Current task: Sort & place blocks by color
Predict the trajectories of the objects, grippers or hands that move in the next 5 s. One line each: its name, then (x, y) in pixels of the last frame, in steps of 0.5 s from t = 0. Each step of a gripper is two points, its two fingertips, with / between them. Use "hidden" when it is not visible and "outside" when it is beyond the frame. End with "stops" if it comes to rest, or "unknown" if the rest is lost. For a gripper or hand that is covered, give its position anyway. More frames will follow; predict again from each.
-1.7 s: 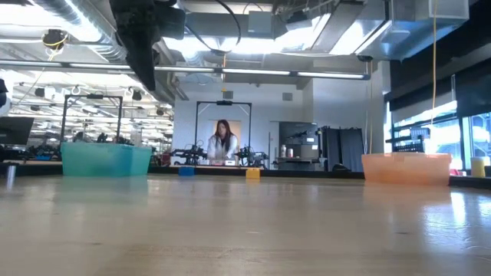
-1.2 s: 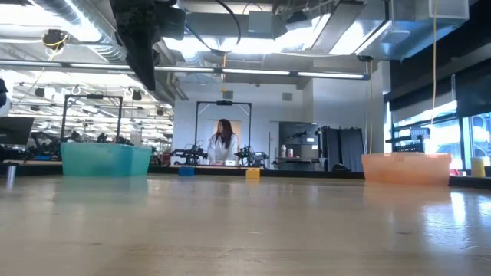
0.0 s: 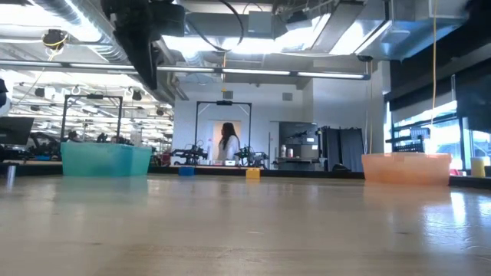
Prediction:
blue block: hidden (369, 123) (299, 84) (274, 68) (266, 62) (262, 56) (259, 50) (255, 52) (233, 68) (182, 91) (129, 110)
robot's left gripper: (155, 88)/(150, 78) (175, 84)/(164, 81) (207, 58)/(191, 61) (234, 30)/(222, 35) (240, 35)/(227, 43) (254, 36)/(242, 47) (264, 36)/(253, 48) (265, 47)/(261, 53) (243, 69)/(238, 73) (189, 93)/(188, 94) (129, 111)/(133, 112)
robot's right gripper: outside (403, 144)/(388, 150) (282, 81)/(280, 90) (264, 59)/(262, 70) (260, 54)/(257, 65) (255, 48)/(252, 59) (252, 40)/(249, 53) (252, 36)/(248, 49) (253, 43)/(249, 63) (270, 47)/(268, 60) (272, 50)/(270, 60)

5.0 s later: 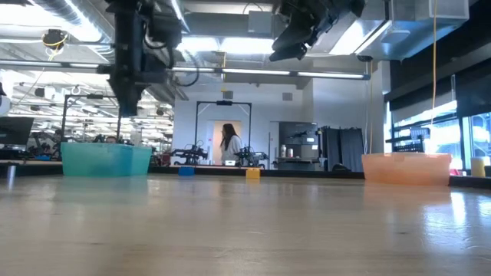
blue block: (129, 110) (115, 138) (107, 156) hidden hidden hidden hidden hidden hidden hidden hidden
yellow block: (253, 173) (253, 173) (253, 173) (253, 173) (253, 173) (253, 173) (253, 173) (253, 173) (253, 173) (252, 173) (267, 174)
robot's left gripper: (129, 111)/(133, 112) (102, 146)/(107, 148) (106, 148)/(117, 151) (149, 114)/(159, 115) (171, 99)/(180, 97) stops
robot's right gripper: (272, 50)/(270, 60) (273, 51)/(270, 60) (273, 51)/(270, 60) (262, 80)/(271, 92) (253, 126)/(265, 131) (254, 145)/(254, 147) (252, 160)/(252, 163) (258, 173)/(258, 175) (250, 157)/(251, 160) (249, 167)/(250, 169) (266, 172)/(268, 175)

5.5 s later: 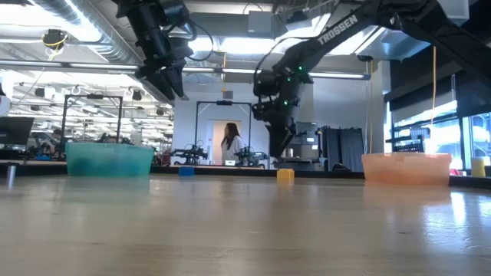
robot's left gripper: (174, 99)/(182, 96) (174, 99)/(182, 97) (175, 99)/(181, 97) (185, 95)/(183, 91) (179, 97)/(179, 97) (179, 97)/(179, 97) (180, 97)/(179, 97) (180, 97)/(180, 97) (186, 94)/(186, 94) stops
robot's right gripper: (272, 157)/(276, 158) (256, 135)/(271, 142) (258, 137)/(276, 143) (272, 142)/(291, 144) (275, 141)/(293, 144) (277, 144)/(295, 146) (275, 170)/(294, 171) (278, 169)/(296, 171) (275, 178)/(293, 180) (281, 179)/(292, 181) (283, 181)/(298, 182)

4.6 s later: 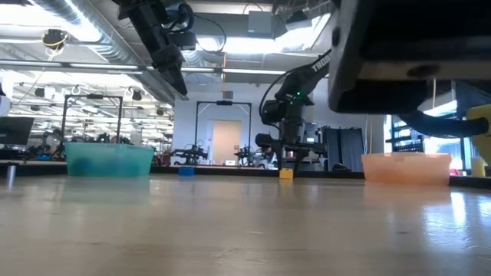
yellow block: (286, 174) (289, 175) (291, 174) (302, 160) (308, 131) (331, 119) (386, 138) (406, 150) hidden hidden hidden
robot's right gripper: (281, 179)/(292, 181) (284, 182)/(298, 182) (286, 182)/(296, 182) (305, 161)/(313, 159) (304, 139)/(311, 139) (326, 110)/(332, 110) (392, 134)/(401, 130) (395, 157)/(410, 152) (389, 159)/(405, 156) (391, 159)/(408, 155) (373, 135)/(390, 132)

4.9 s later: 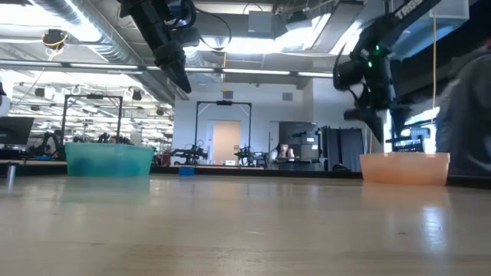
blue block: (186, 171) (186, 171) (186, 171) (186, 171) (193, 171) (196, 172) (196, 172) (196, 172) (171, 158) (147, 144) (123, 130)
robot's left gripper: (190, 92)/(190, 91) (197, 104)/(201, 103) (194, 149)/(202, 149) (185, 163)/(193, 166) (187, 172)/(195, 173) (194, 166)/(202, 166) (196, 154)/(201, 155) (193, 170)/(198, 171) (190, 174)/(194, 175) (155, 128)/(160, 129) (119, 130)/(126, 133)
robot's right gripper: (382, 145)/(399, 140) (345, 106)/(358, 107) (334, 101)/(347, 103) stops

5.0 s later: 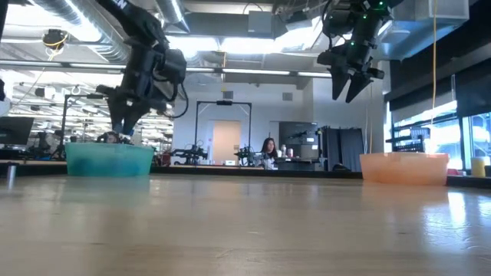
robot's left gripper: (119, 130)/(126, 133) (116, 136)/(127, 140) (125, 131)/(131, 133) (141, 95)/(141, 94) (152, 42)/(152, 42) (136, 7)/(136, 7) (111, 22)/(111, 22) (94, 29)/(94, 29) (114, 11)/(114, 11) (126, 58)/(126, 58) (123, 69)/(123, 68)
robot's right gripper: (334, 101)/(346, 103) (333, 100)/(346, 103) (334, 100)/(339, 102) (330, 80)/(330, 80) (369, 2)/(369, 2) (407, 0)/(406, 0) (411, 10)/(411, 10) (407, 10)/(407, 11) (393, 19)/(393, 19) (383, 52)/(383, 52) (385, 58)/(385, 58)

